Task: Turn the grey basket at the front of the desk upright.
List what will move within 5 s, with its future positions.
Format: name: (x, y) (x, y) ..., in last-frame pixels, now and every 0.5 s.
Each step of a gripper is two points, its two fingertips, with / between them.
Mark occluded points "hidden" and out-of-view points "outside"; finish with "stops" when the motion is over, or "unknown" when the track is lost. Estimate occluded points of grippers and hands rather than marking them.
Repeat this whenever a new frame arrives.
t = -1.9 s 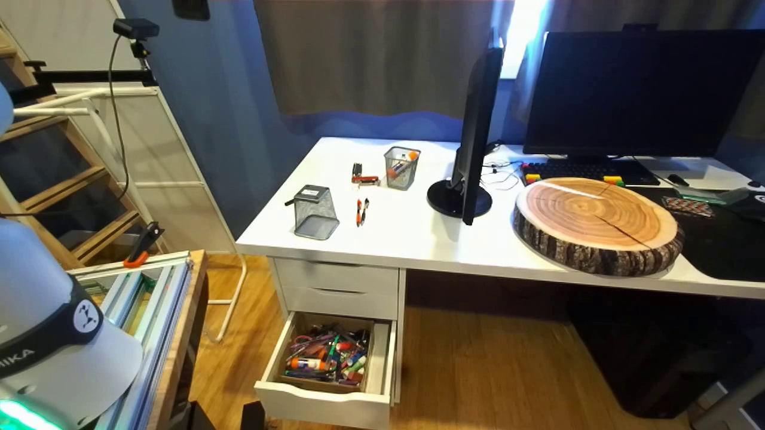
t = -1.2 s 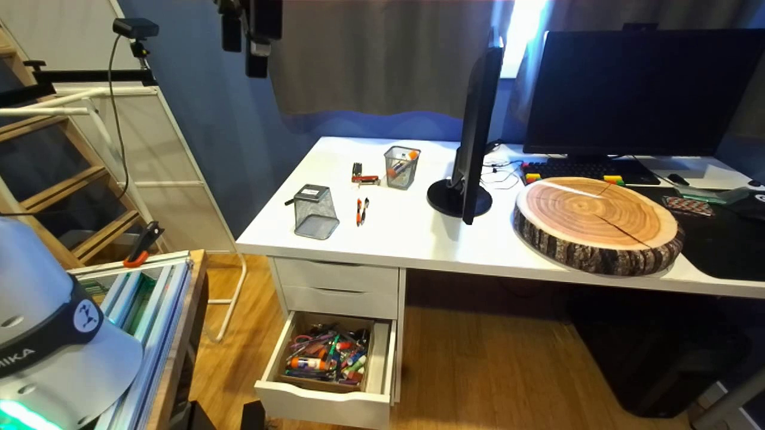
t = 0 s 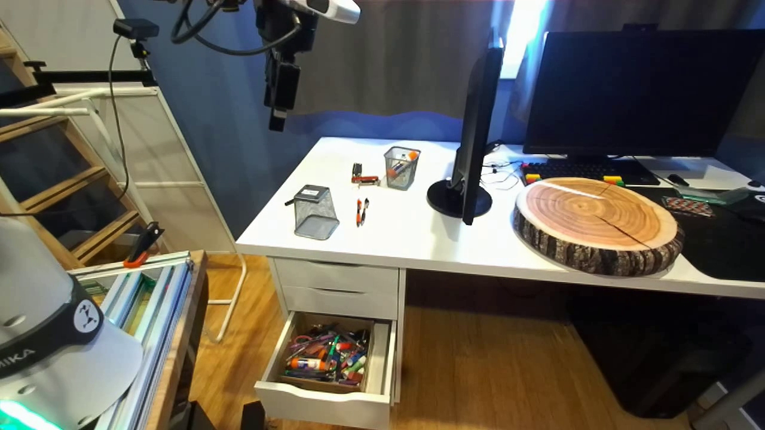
grey mesh basket: (314, 213) (314, 213) (314, 213) (314, 213) (314, 213) (314, 213) (314, 213) (314, 213) (314, 213) (315, 211) (315, 197)
gripper: (278, 129)/(273, 108) (290, 165)/(287, 142) (308, 188)/(311, 164) (312, 193)/(318, 169) (312, 196)/(318, 173) (315, 201)/(323, 178) (316, 205)/(323, 183) (315, 208)/(323, 186) (315, 212)/(323, 190) (315, 210)/(322, 192) (314, 197)/(321, 180)

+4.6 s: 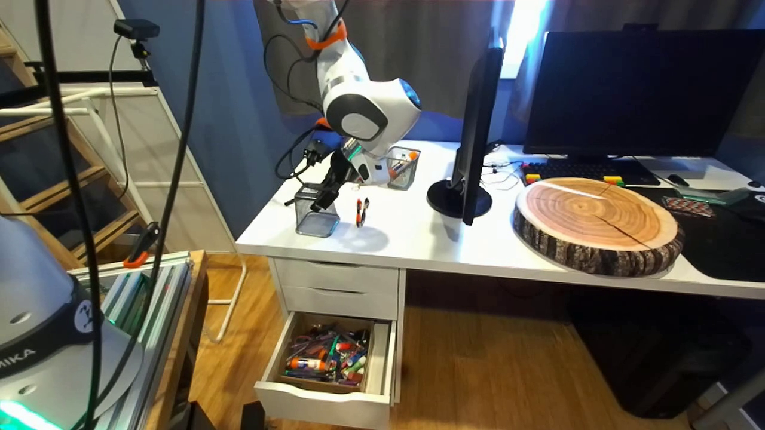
grey mesh basket: (316, 210) (314, 193) (323, 191) (333, 194) (344, 198) (343, 204) (340, 207) (339, 208) (325, 213) stops
gripper: (315, 210)/(322, 192) (313, 192)/(321, 176) (317, 180)/(326, 169) (327, 186)/(338, 175) (335, 188)/(348, 179) (330, 195)/(344, 186) (326, 198)/(340, 189) (324, 198)/(340, 189) (322, 199)/(340, 188) (332, 191)/(347, 177) (334, 193)/(347, 176)

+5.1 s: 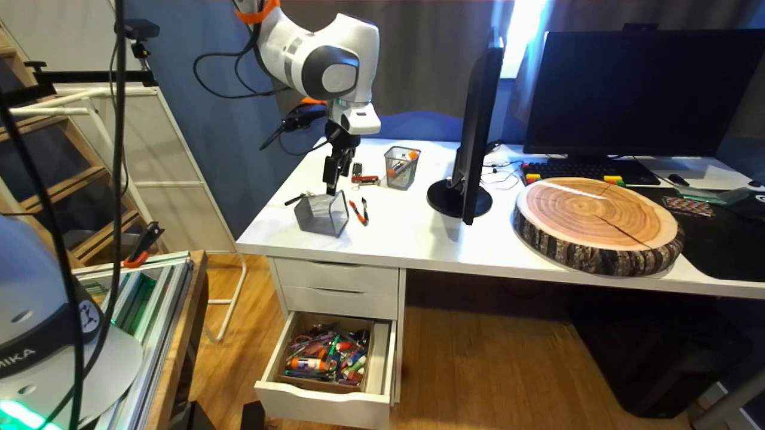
grey mesh basket: (323, 214) (323, 214) (323, 214) (323, 214) (322, 214) (322, 214) (321, 214) (320, 215) (317, 203) (314, 191) (315, 193)
gripper: (333, 194)/(345, 177) (323, 201)/(335, 182) (320, 212)/(334, 191) (314, 220)/(331, 200) (318, 220)/(337, 199) (316, 226)/(336, 205) (314, 230)/(334, 211) (314, 224)/(323, 215) (318, 213)/(320, 212) (315, 193)/(317, 191) (318, 193)/(319, 191)

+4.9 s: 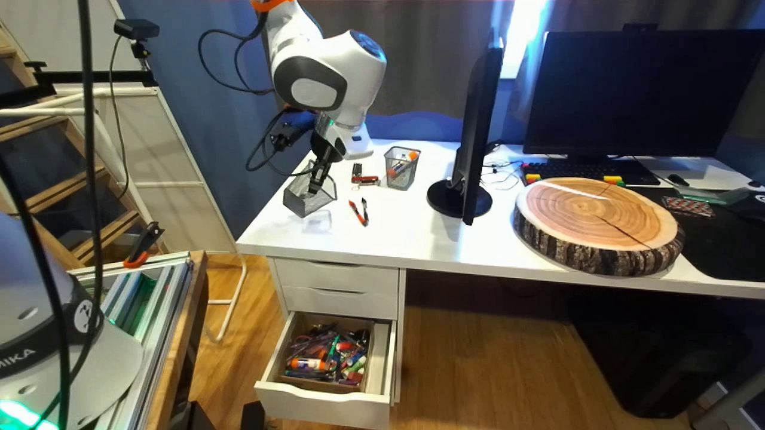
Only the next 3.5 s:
grey mesh basket: (310, 191) (327, 197) (334, 203) (335, 207) stops
gripper: (314, 193)/(314, 191) (330, 195)/(330, 193) (333, 201)/(333, 199) (333, 205)/(334, 200) (333, 208)/(338, 191) (336, 189)/(343, 165) (309, 152)/(314, 133) (300, 121)/(305, 106)

